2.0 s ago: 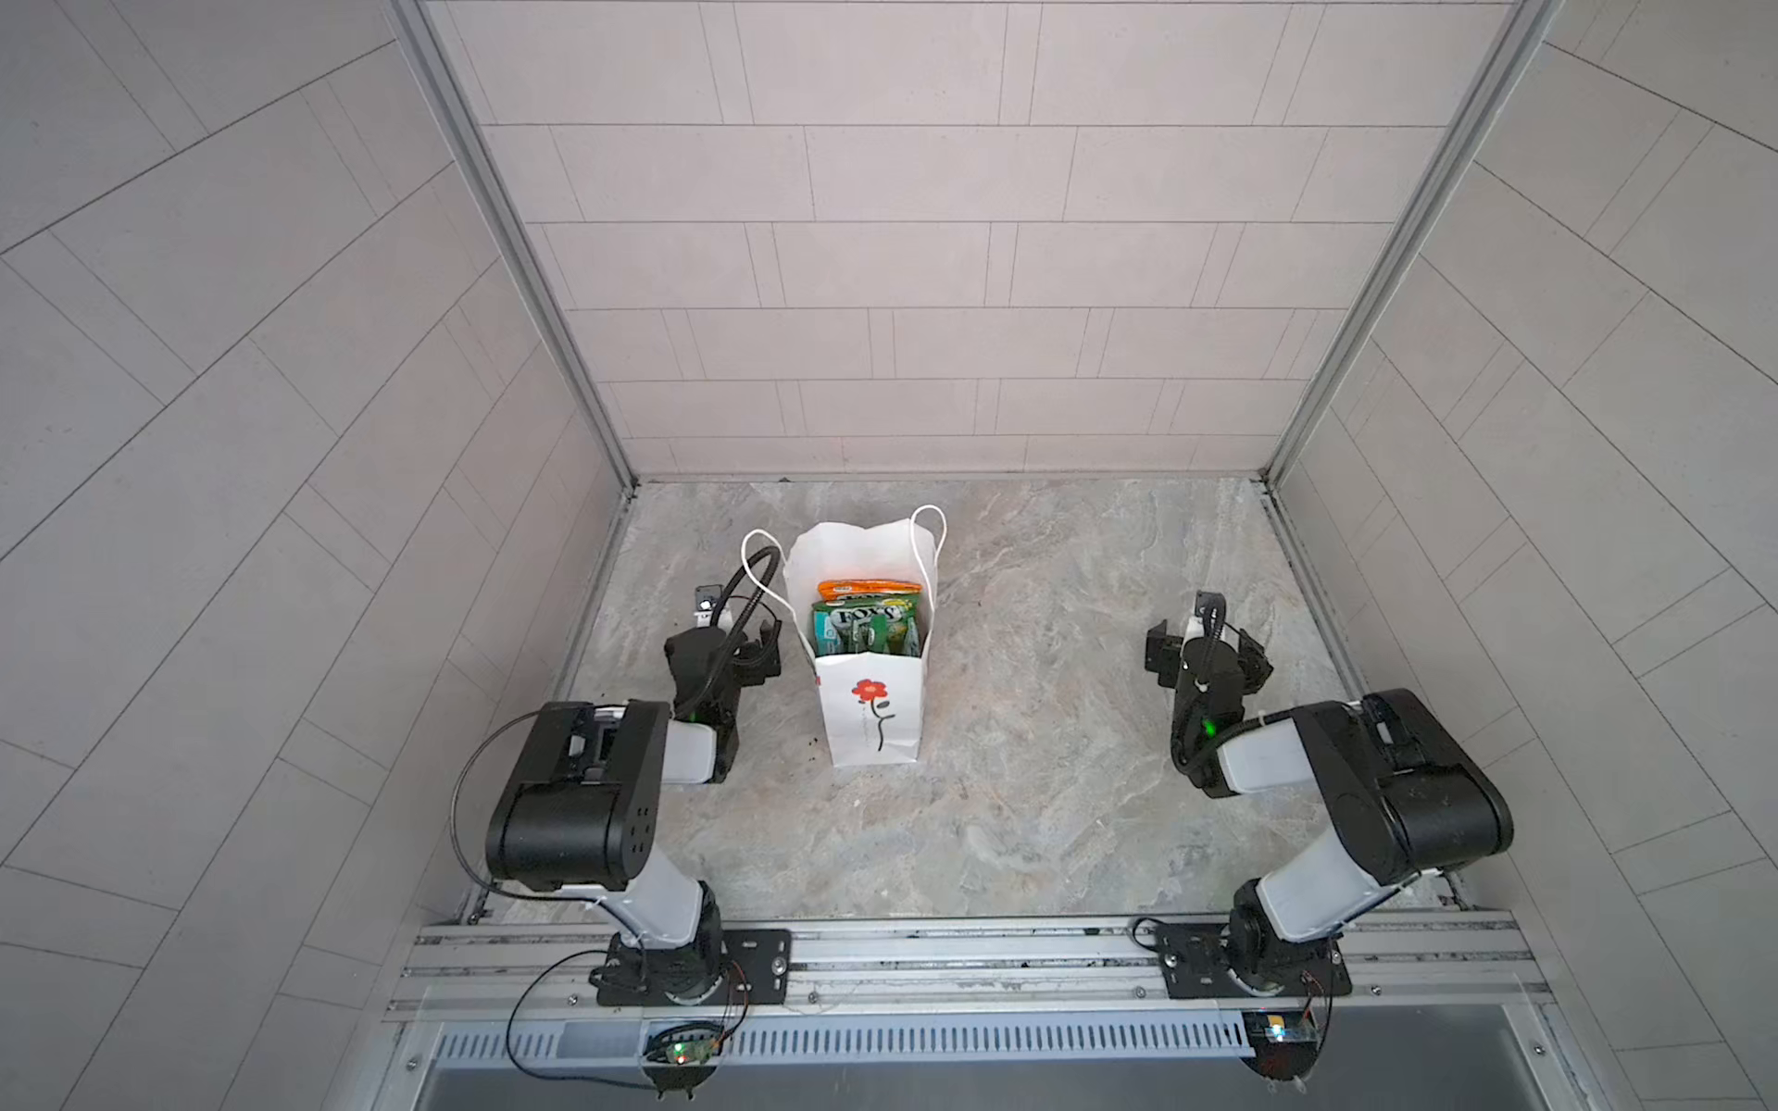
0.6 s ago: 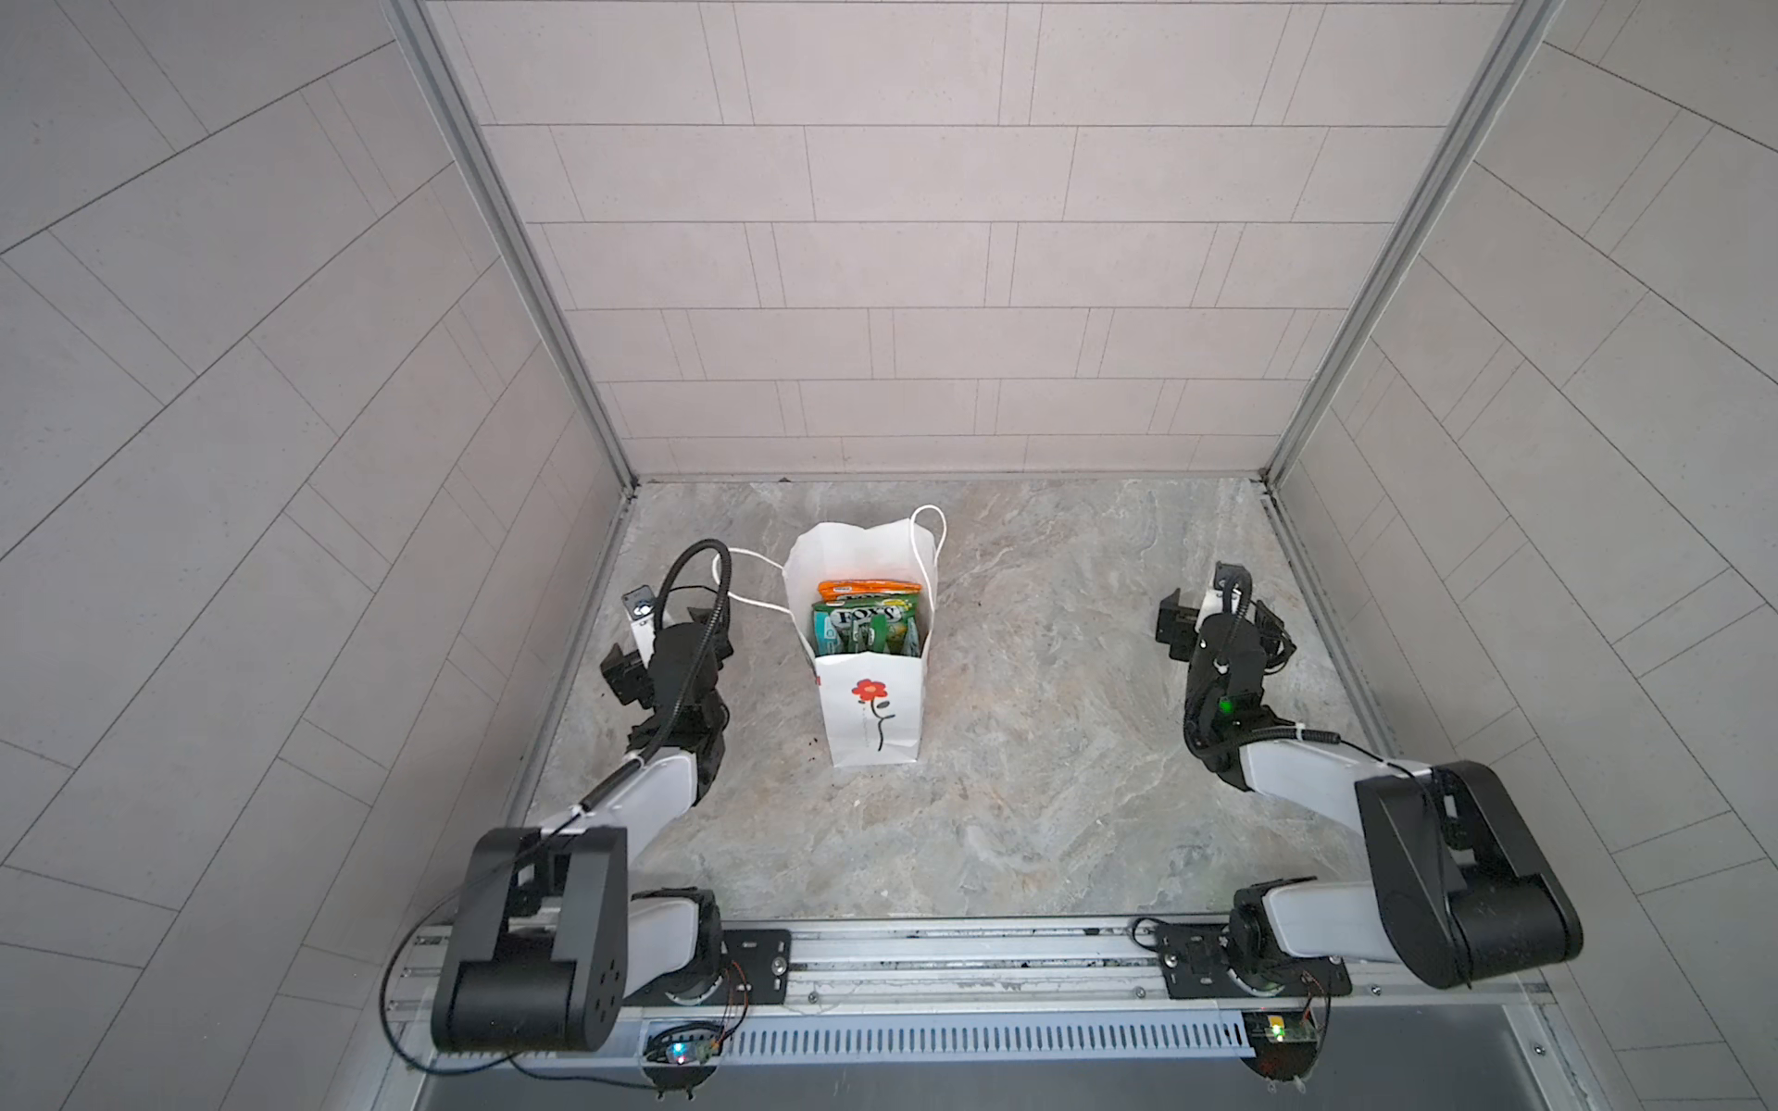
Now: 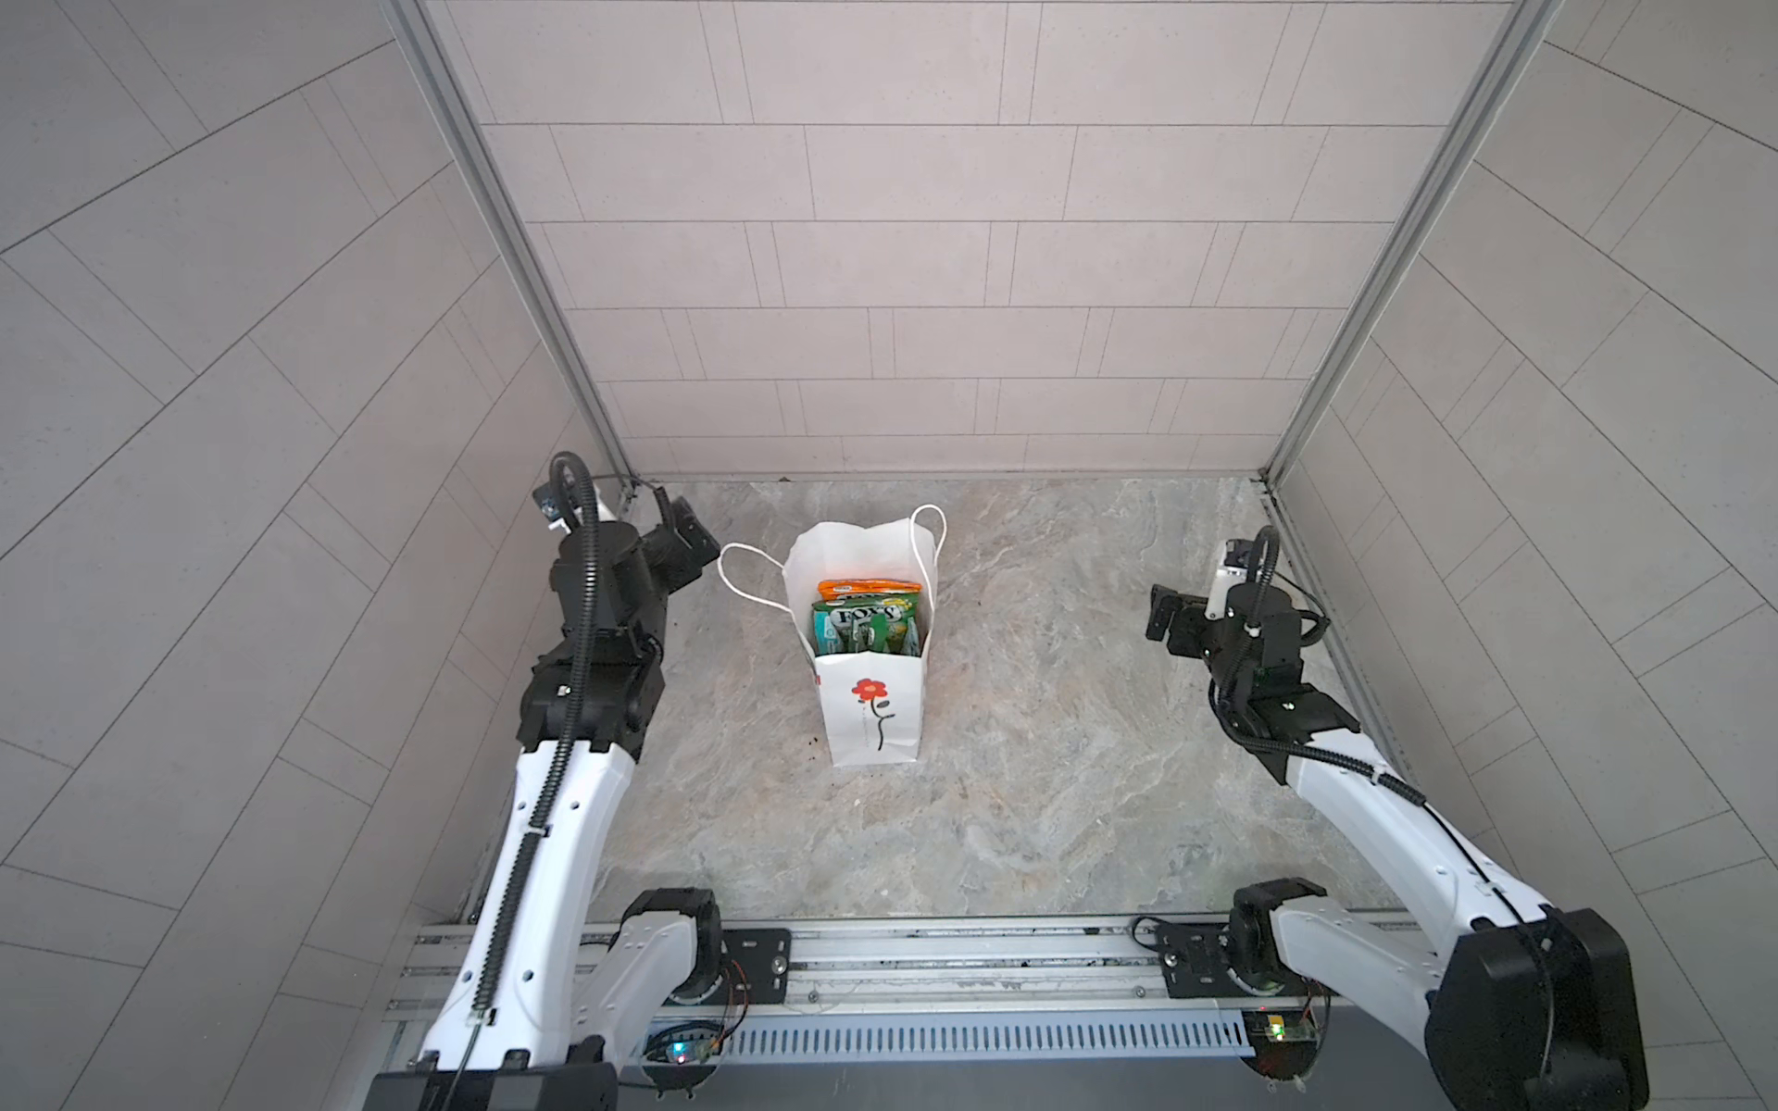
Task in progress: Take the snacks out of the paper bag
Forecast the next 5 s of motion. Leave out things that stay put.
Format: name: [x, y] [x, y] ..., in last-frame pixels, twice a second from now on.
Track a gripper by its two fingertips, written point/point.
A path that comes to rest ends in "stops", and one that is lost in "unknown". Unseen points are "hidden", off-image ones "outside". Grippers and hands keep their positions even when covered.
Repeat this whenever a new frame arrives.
white paper bag with flower print: [867, 644] [867, 644] [867, 644] [868, 644] [872, 642] [886, 625] [871, 611] [871, 614] [898, 651] stops
green and yellow snack packet: [870, 622] [870, 622] [870, 622] [871, 621] [874, 618] [883, 605] [875, 589] [891, 594] [921, 629] stops
orange and pink snack packet: [870, 597] [870, 597] [870, 597] [870, 597] [872, 596] [889, 586] [891, 569] [905, 573] [937, 618] stops
green snack packet: [864, 636] [864, 636] [864, 636] [865, 636] [868, 634] [878, 619] [866, 605] [880, 610] [912, 642] stops
left gripper: [661, 492]/[708, 544] [750, 500]/[756, 544] [756, 536]/[756, 567] [763, 527]/[765, 547] [774, 515]/[777, 527] [811, 486]/[811, 497] [872, 477]/[872, 488] [909, 507]/[909, 518] [935, 553]/[932, 565] stops
right gripper: [1147, 633]/[1156, 586] [1133, 647]/[1122, 600] [1131, 647]/[1117, 600] [1096, 667]/[1077, 622] [1055, 689]/[1029, 648] [964, 733]/[931, 700] [908, 724]/[883, 696] [910, 720]/[883, 688] [1015, 729]/[991, 683] [1041, 734]/[1015, 683] [952, 714]/[987, 676]

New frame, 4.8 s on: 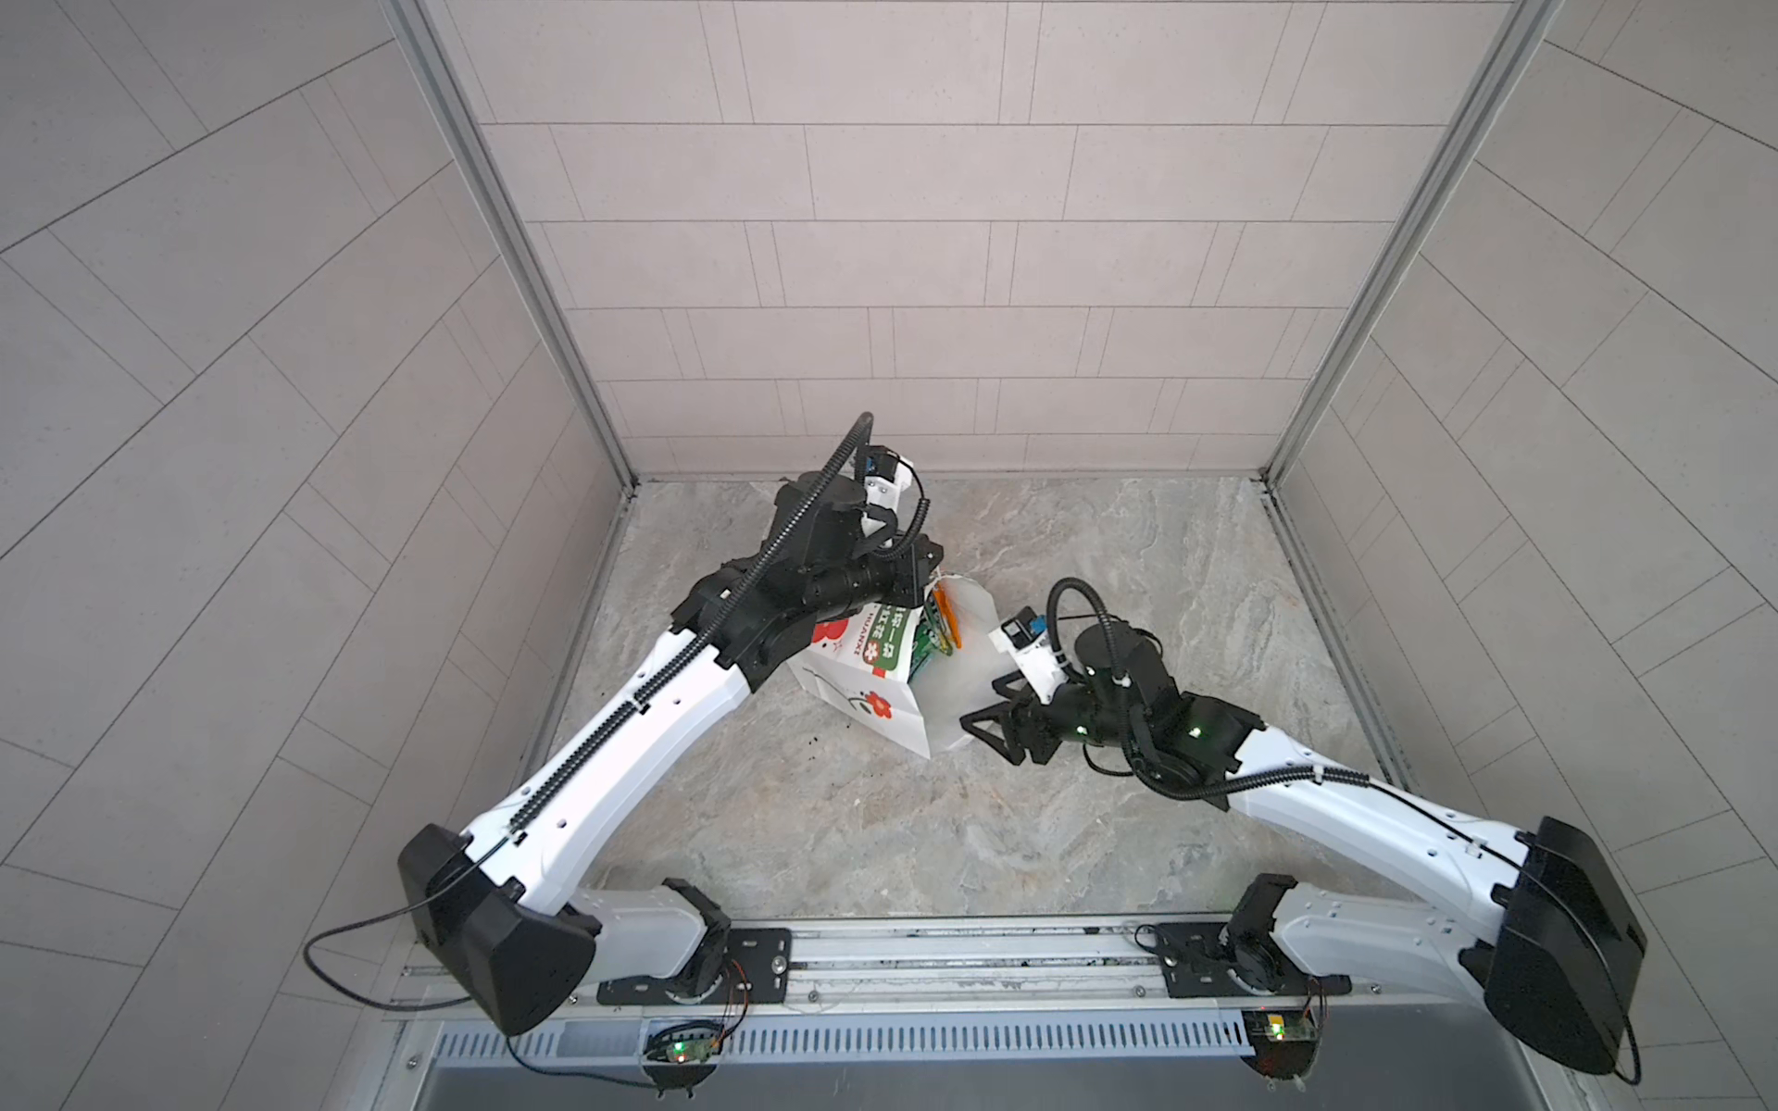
right gripper: [961, 722]/[997, 680] [939, 702]/[971, 670] [929, 671]/[952, 644] [924, 655]/[941, 630] [921, 650]/[937, 625] [920, 647]/[936, 622] [916, 643]/[931, 620] [909, 633]/[918, 617] [916, 632]/[922, 621] [942, 642]/[948, 630] [966, 635]/[970, 624]

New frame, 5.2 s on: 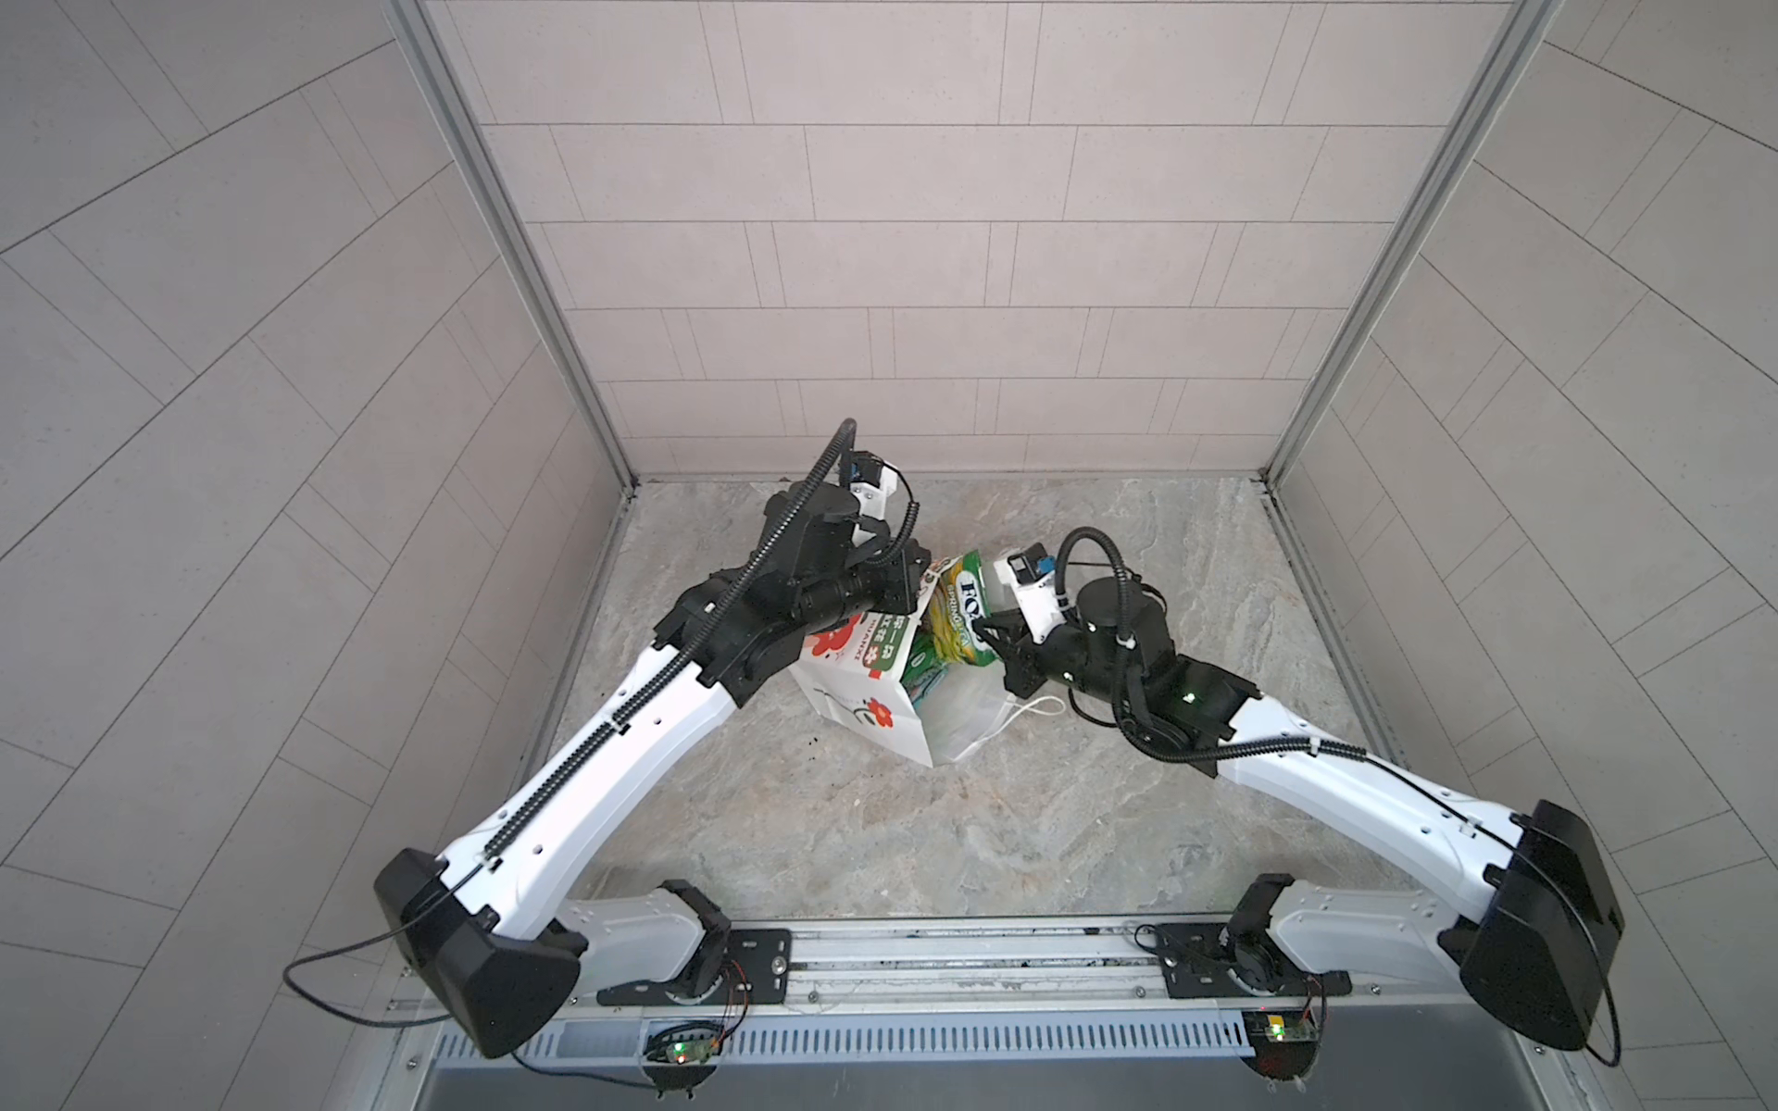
green and yellow snack packet: [961, 611] [1011, 600] [1105, 570] [1121, 573] [1058, 565] [1058, 572] [1058, 578] [1060, 583] stops
right gripper: [975, 630]/[978, 619] [1020, 614]/[1022, 605] [1102, 580]/[1107, 572] [1116, 575]/[1118, 567] [1057, 568]/[1060, 559] [1063, 573]/[1066, 562] [1070, 578]/[1073, 565] [1071, 592]/[1084, 574] [1070, 611]/[1098, 587] [1015, 681]/[1037, 650] [968, 722]/[991, 693]

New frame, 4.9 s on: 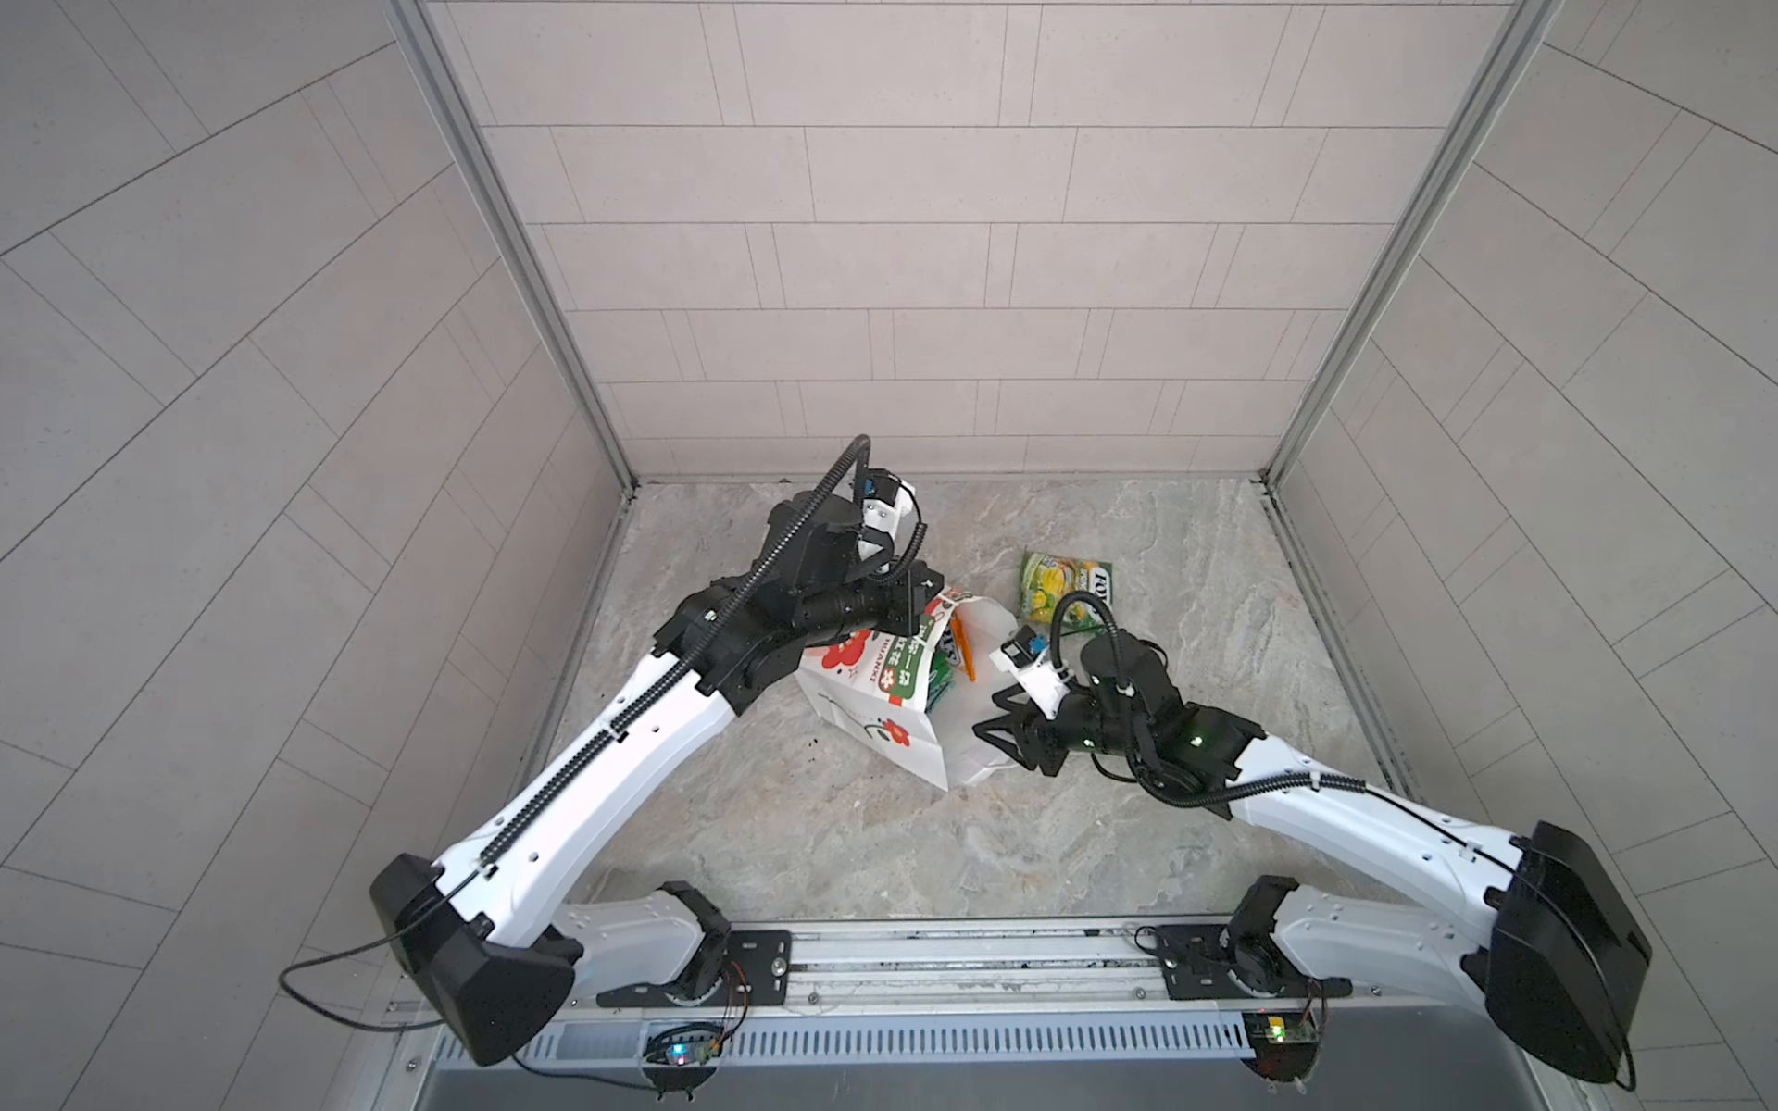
white paper bag with flower print: [920, 680] [920, 680] [915, 680] [903, 678] [893, 680] [881, 691] stops
orange and pink snack packet: [956, 644] [956, 644] [953, 642] [944, 633] [935, 630] hidden hidden hidden hidden [978, 636] [1027, 618]
right gripper: [972, 728]/[995, 697] [953, 700]/[975, 675] [955, 670]/[973, 654] [942, 657]/[959, 639] [930, 653]/[947, 632] [918, 653]/[932, 634] [916, 647]/[922, 636] [925, 647]/[931, 636] [968, 633]/[974, 623] [1011, 619]/[1017, 611] [1078, 608]/[1083, 599]

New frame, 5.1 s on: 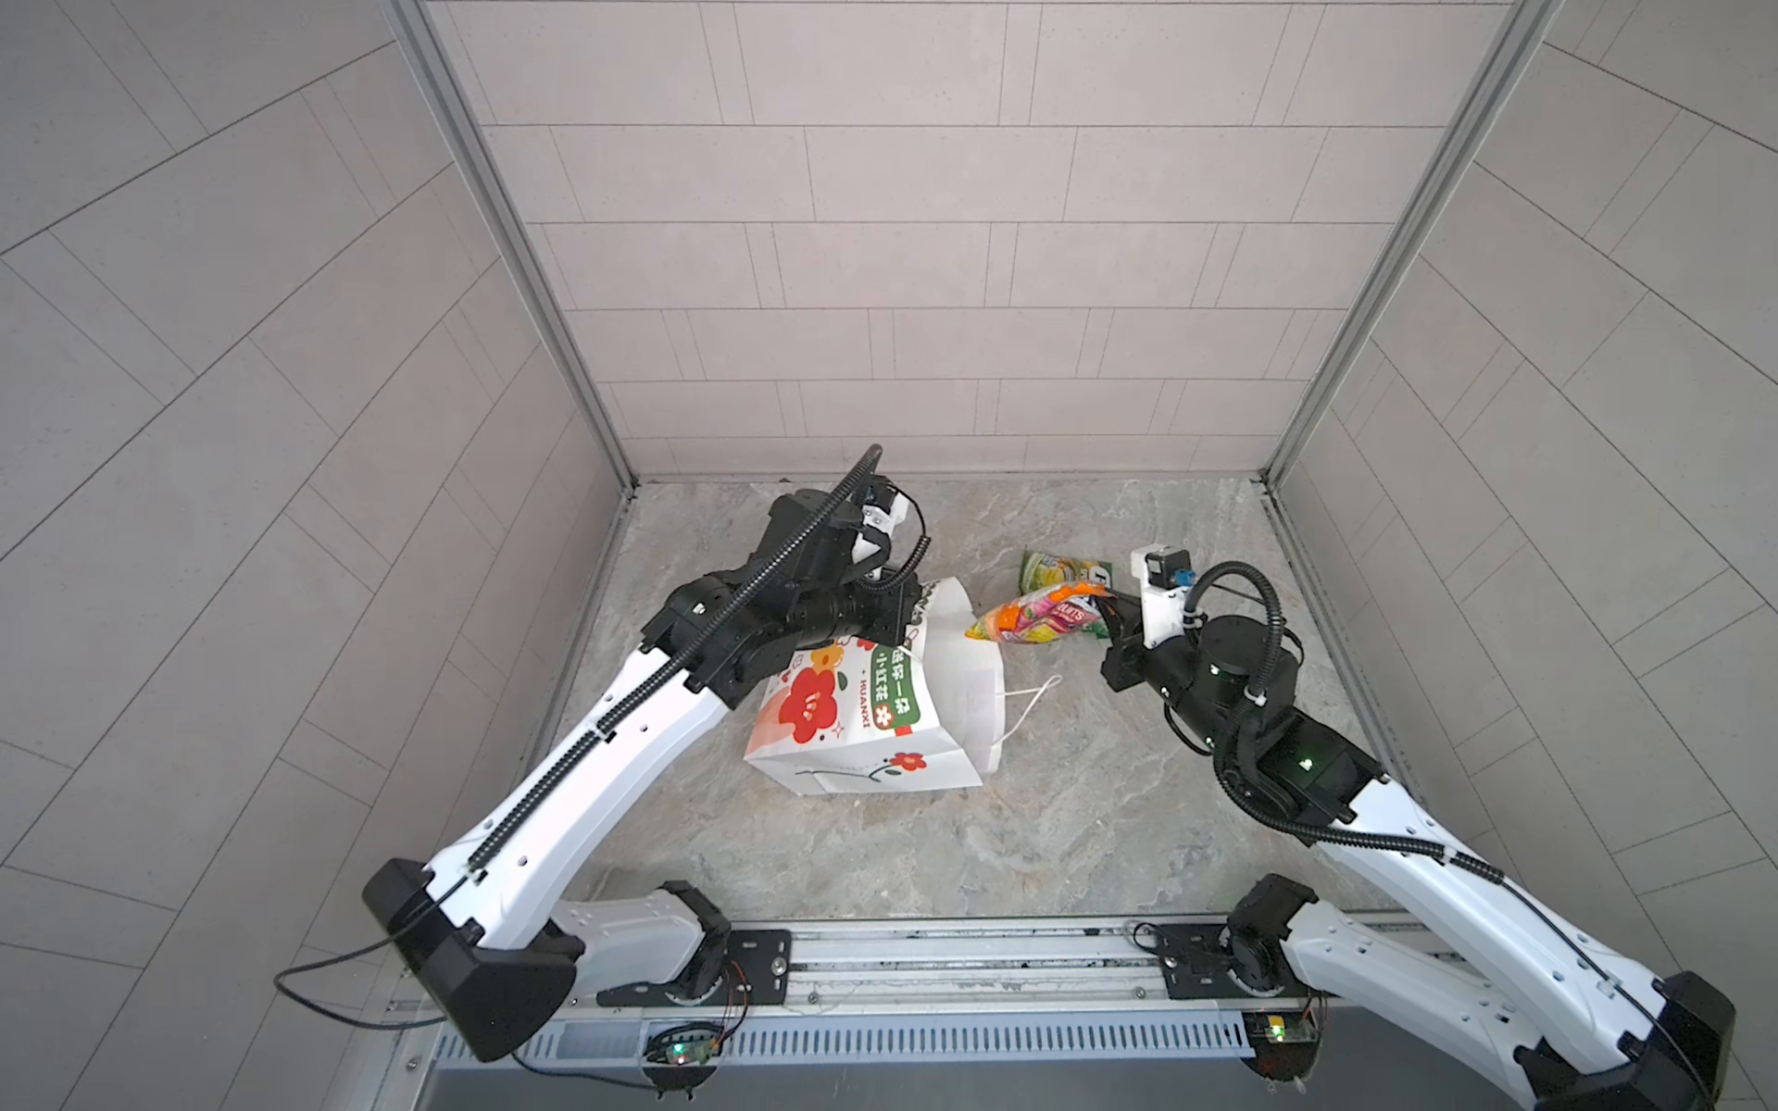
white paper bag with flower print: [878, 700] [878, 700] [879, 700] [881, 700] [881, 700] [881, 700] [881, 700] [881, 700] [881, 700] [897, 675] [914, 650]
orange and pink snack packet: [1039, 614] [1139, 569] [1164, 577] [1182, 575] [1172, 591] [1170, 604] stops
right gripper: [1092, 605]/[1097, 597] [1189, 569]/[1195, 561] [1191, 585]/[1196, 577] [1195, 597]/[1201, 586] [1186, 612]/[1193, 601] [1184, 622]/[1199, 599] [1156, 597]/[1189, 580] [1000, 636]/[1045, 617] [978, 667]/[1014, 642] [1000, 676]/[1015, 644] [1022, 686]/[1017, 647]

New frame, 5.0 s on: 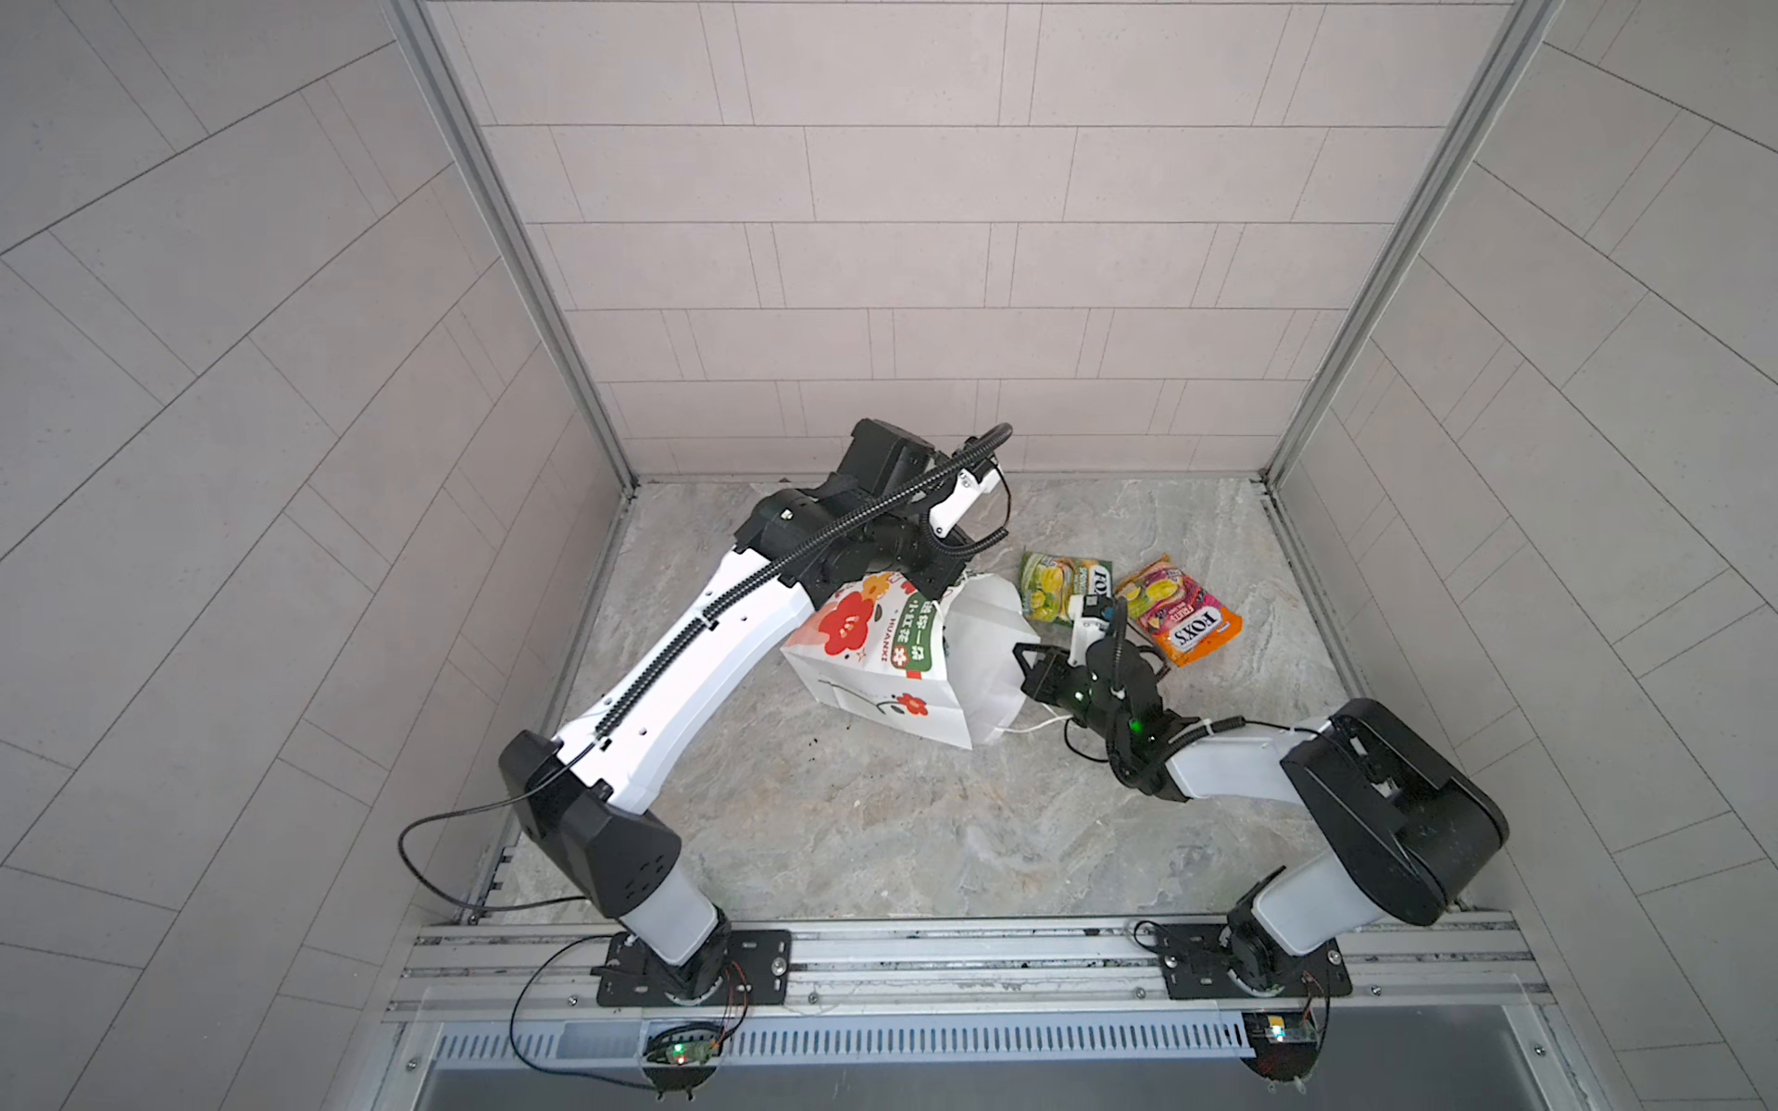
right gripper: [1022, 686]/[1017, 647] [1046, 684]/[1037, 633] [1053, 692]/[1031, 637] [962, 715]/[984, 681] [919, 704]/[953, 677] [917, 669]/[936, 638] [921, 654]/[937, 622] [921, 648]/[936, 616] [915, 640]/[928, 613] [916, 629]/[927, 610] [931, 625]/[939, 608]

